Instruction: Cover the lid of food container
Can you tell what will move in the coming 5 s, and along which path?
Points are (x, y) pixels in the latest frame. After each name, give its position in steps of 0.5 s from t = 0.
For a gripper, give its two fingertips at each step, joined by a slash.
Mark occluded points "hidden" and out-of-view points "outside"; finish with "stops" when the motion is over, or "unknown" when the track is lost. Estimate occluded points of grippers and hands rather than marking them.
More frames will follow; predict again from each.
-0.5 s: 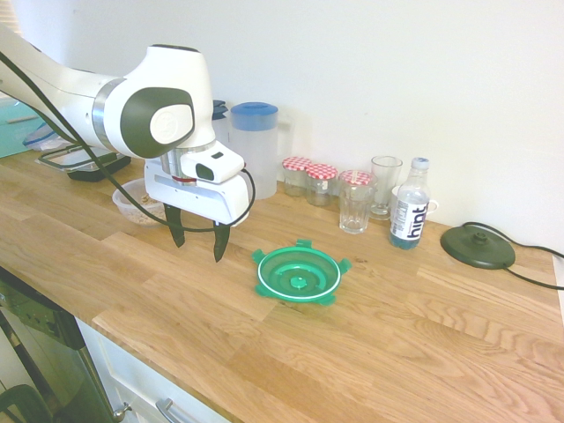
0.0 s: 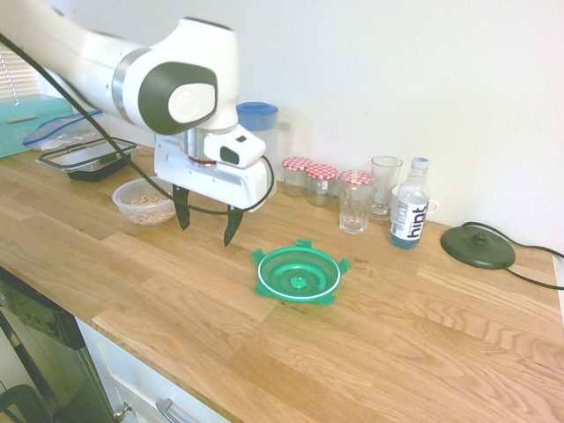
green lid with white handle: (300, 274) (300, 274) (300, 274) (300, 274) (298, 274) (294, 274) (292, 273) (287, 271) (279, 270) (279, 246) (285, 198)
gripper: (230, 241)/(195, 226) (283, 230)/(245, 204) (346, 265)/(312, 232) (357, 280)/(327, 247) (340, 285)/(311, 253) (315, 291)/(287, 259) (312, 289)/(285, 258) (309, 291)/(288, 269) (301, 289)/(294, 281) (301, 279)/(300, 279) (323, 207)/(323, 207)

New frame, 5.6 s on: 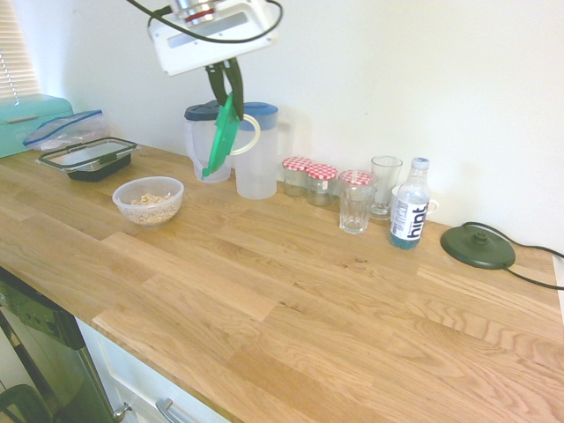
green lid with white handle: (226, 136) (200, 146) (177, 149) (158, 155) (144, 155) (145, 168) (146, 174) (145, 177) (142, 181) (140, 185) (138, 189)
gripper: (252, 120)/(252, 120) (206, 118)/(206, 118) (177, 117)/(177, 117) (148, 122)/(148, 122) (134, 125)/(134, 125) (133, 139)/(133, 139) (135, 145)/(135, 145) (135, 152)/(135, 152) (125, 162)/(125, 163) (108, 165)/(109, 180) (90, 161)/(85, 184)

